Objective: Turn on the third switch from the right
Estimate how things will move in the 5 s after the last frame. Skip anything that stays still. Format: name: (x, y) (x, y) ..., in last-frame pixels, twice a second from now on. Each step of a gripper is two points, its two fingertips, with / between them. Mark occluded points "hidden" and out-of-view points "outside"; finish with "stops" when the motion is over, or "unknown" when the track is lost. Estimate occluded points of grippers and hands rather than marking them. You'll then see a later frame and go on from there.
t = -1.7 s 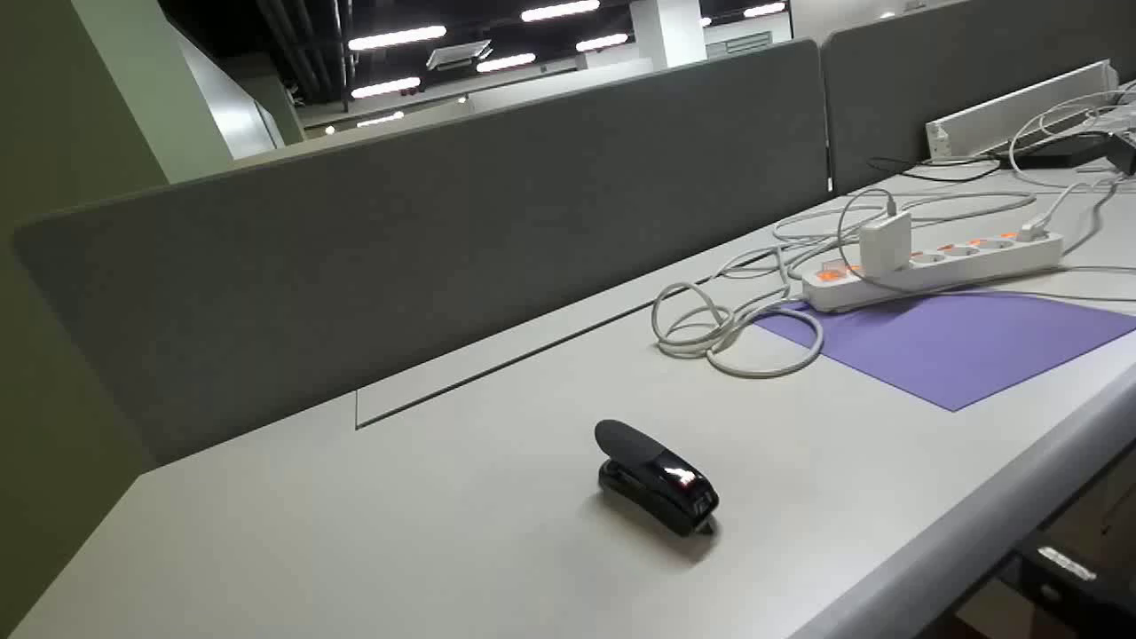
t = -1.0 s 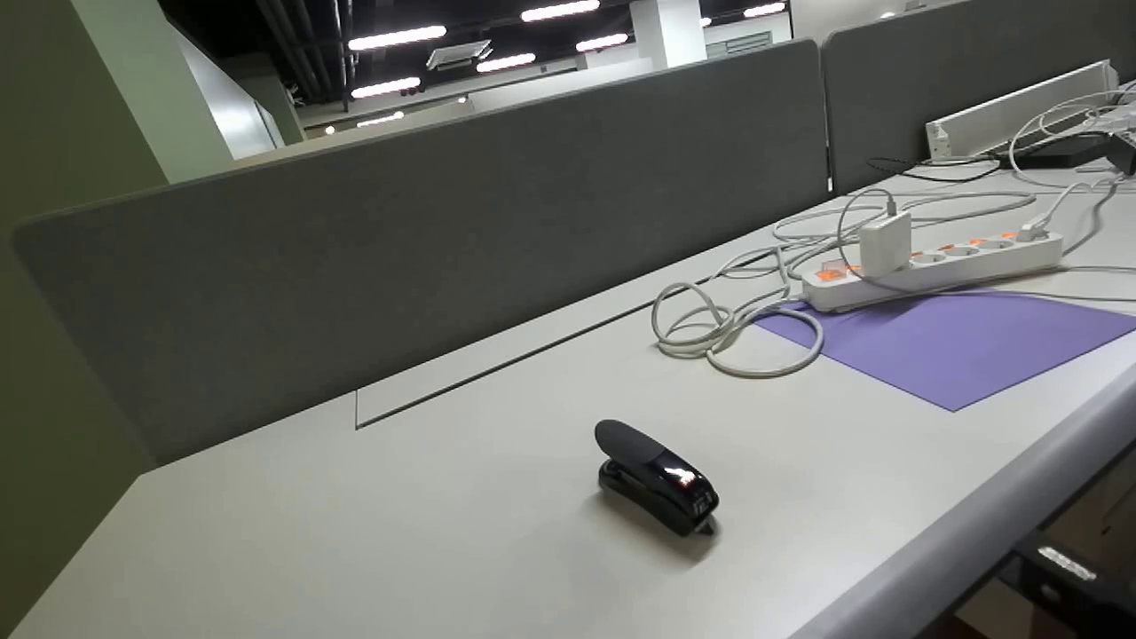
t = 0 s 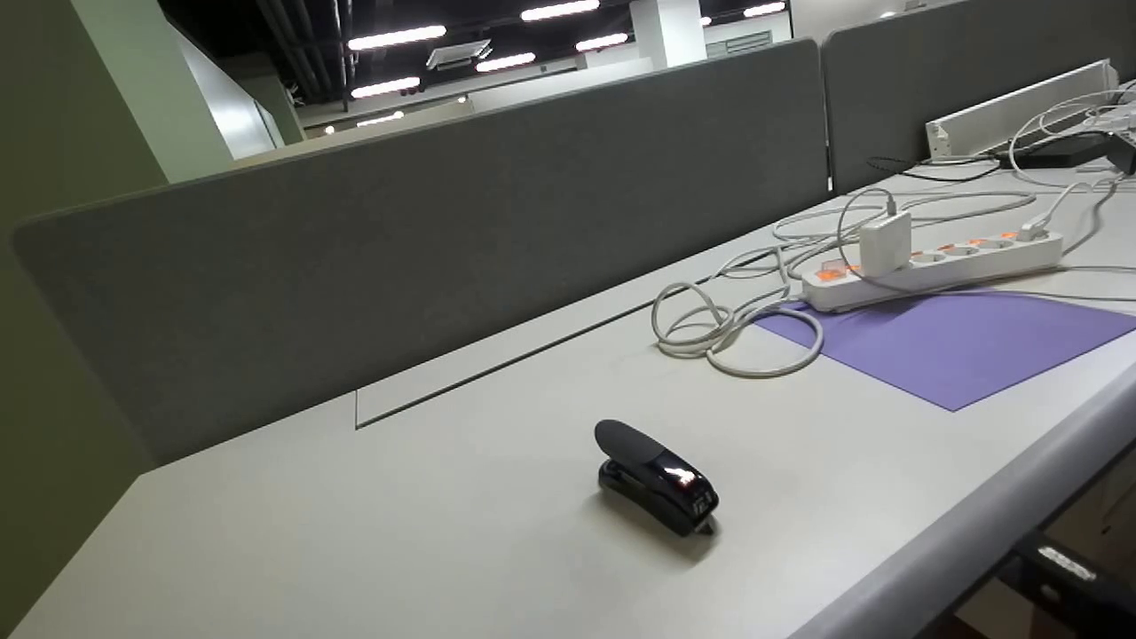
black robot gripper: outside (745, 23)/(863, 11) (802, 28)/(922, 10) (865, 35)/(987, 10) (903, 45)/(1025, 19) (943, 70)/(1052, 48) (976, 99)/(1061, 81) (983, 116)/(1057, 96) (969, 131)/(1041, 111) (988, 159)/(1037, 148) (995, 165)/(1014, 163)

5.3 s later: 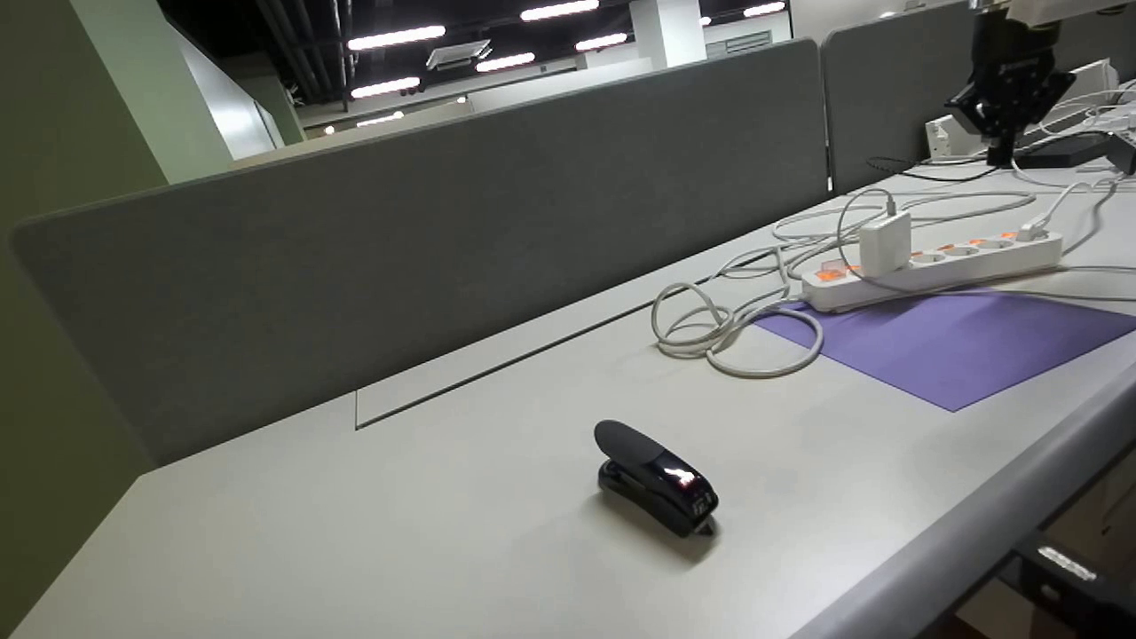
black robot gripper: (996, 165)/(1005, 165) (991, 175)/(999, 175) (980, 198)/(988, 198) (955, 220)/(964, 220) (949, 233)/(958, 233) (947, 238)/(956, 238) (949, 240)/(958, 240) (946, 238)/(955, 238) (938, 247)/(947, 247) stops

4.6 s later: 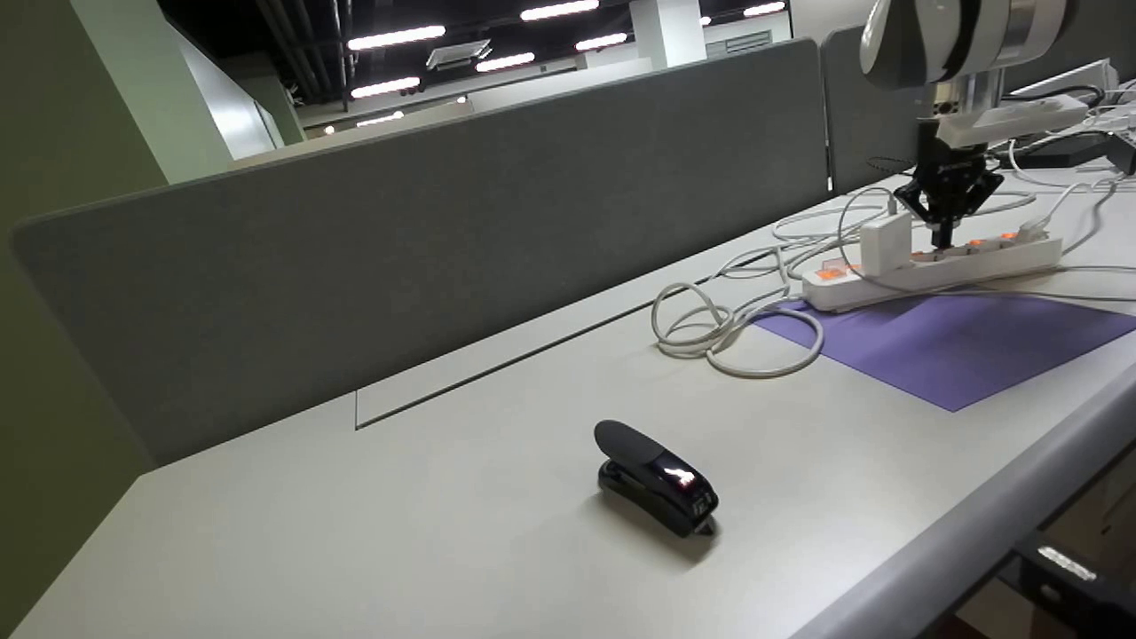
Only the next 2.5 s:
black robot gripper: (937, 249)/(946, 249) (938, 248)/(947, 248) (940, 247)/(949, 247) (942, 246)/(951, 247) (951, 245)/(960, 247) (962, 247)/(971, 247)

